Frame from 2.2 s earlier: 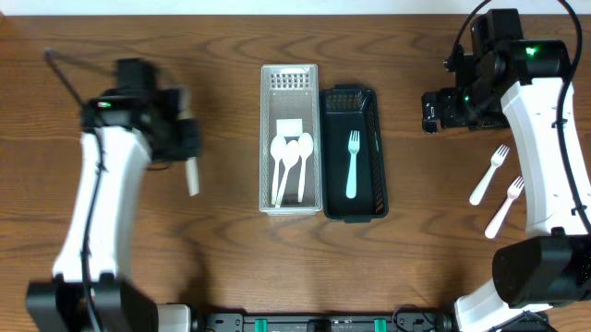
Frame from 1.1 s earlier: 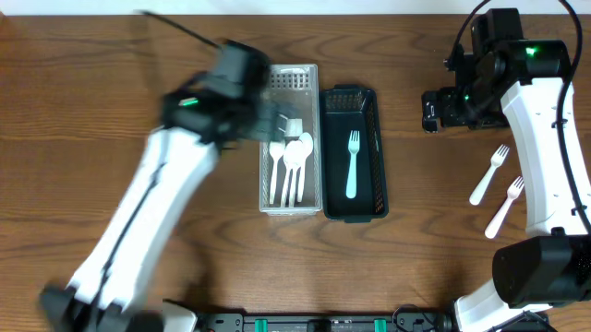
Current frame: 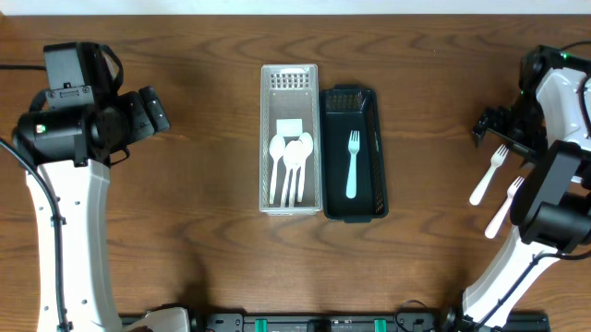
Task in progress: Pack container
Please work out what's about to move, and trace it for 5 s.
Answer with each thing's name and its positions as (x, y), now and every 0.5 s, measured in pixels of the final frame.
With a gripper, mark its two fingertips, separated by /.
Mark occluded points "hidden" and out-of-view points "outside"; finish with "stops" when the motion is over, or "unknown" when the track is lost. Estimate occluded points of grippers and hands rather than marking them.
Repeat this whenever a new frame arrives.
white plastic fork: (489, 174) (489, 174) (478, 170) (467, 165) (456, 160) (381, 152) (345, 172) (341, 179) stops
robot's left gripper: (101, 130)/(154, 111) (101, 130)/(154, 111) (101, 130)/(154, 111) (101, 130)/(154, 111) (103, 135)/(155, 116) (125, 156)/(172, 140) (126, 154)/(173, 138) stops
robot's right gripper: (480, 145)/(521, 167) (462, 159)/(500, 179) (469, 162)/(492, 174) (481, 168)/(482, 168) (458, 157)/(459, 157) (366, 136)/(368, 136) (332, 162)/(356, 160) (492, 115)/(529, 137) (513, 178)/(548, 207) (493, 192)/(524, 218) (490, 193)/(519, 216)

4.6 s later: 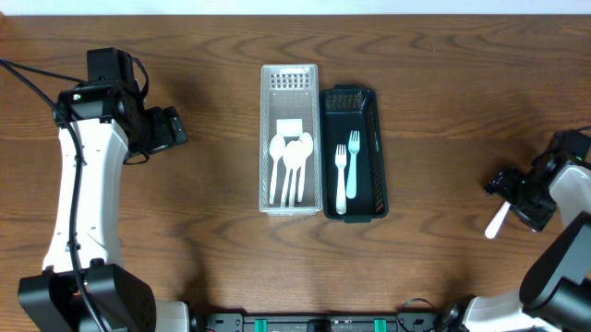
white plastic fork: (505, 207) (504, 206) (500, 205) (479, 201) (425, 185) (372, 169) (351, 164) stops
robot's right gripper: (491, 192)/(522, 217) (493, 194)/(517, 212) (504, 201)/(505, 202) (481, 184)/(482, 185) (374, 111)/(376, 111) (345, 148)/(354, 149) (416, 84)/(452, 94) (563, 140)/outside (532, 177)/(572, 203) (524, 181)/(561, 206) (522, 180)/(558, 206)

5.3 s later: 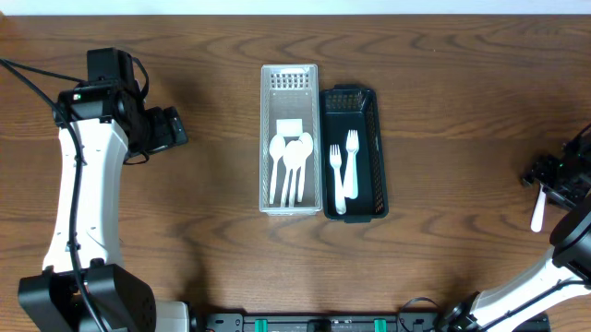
white plastic spoon: (542, 196) (538, 196) (533, 198) (504, 125) (376, 95) (347, 137) (336, 146) stops
robot's left gripper: (129, 153)/(176, 137) (129, 153)/(176, 137) (129, 153)/(176, 137) (129, 152)/(176, 137) (129, 152)/(176, 137) (129, 152)/(176, 137) (125, 117)/(174, 103) (155, 62)/(207, 59) (186, 105)/(239, 117) (154, 172)/(210, 175) (151, 177)/(206, 178)
robot's right gripper: (528, 185)/(551, 201) (538, 192)/(542, 195) (530, 195)/(533, 198) (499, 110)/(502, 111) (369, 94)/(372, 94) (345, 128)/(350, 128) (366, 54)/(414, 56) (488, 42)/(537, 56) (495, 98)/(547, 118) (443, 193)/(497, 201) (443, 207)/(496, 214)

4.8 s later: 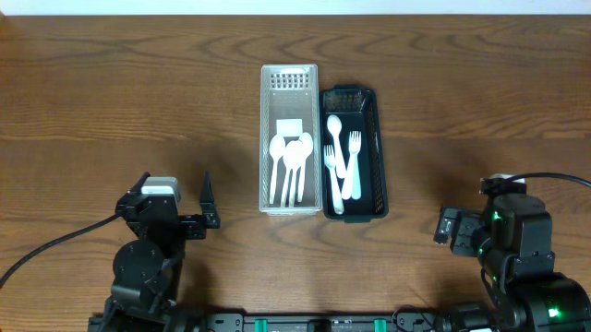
robot's left gripper: (149, 174)/(206, 174) (154, 187)/(208, 188) (159, 217)/(210, 220) (159, 229)/(209, 232) (159, 229)/(209, 233) (159, 229)/(209, 233) (151, 235)/(202, 236) (133, 196)/(186, 188) (142, 192)/(192, 185) (141, 188)/(192, 180) (157, 189)/(205, 186)
robot's right gripper: (443, 206)/(496, 214) (442, 207)/(496, 215) (456, 215)/(512, 220) (445, 178)/(499, 180) (423, 188)/(473, 183) stops

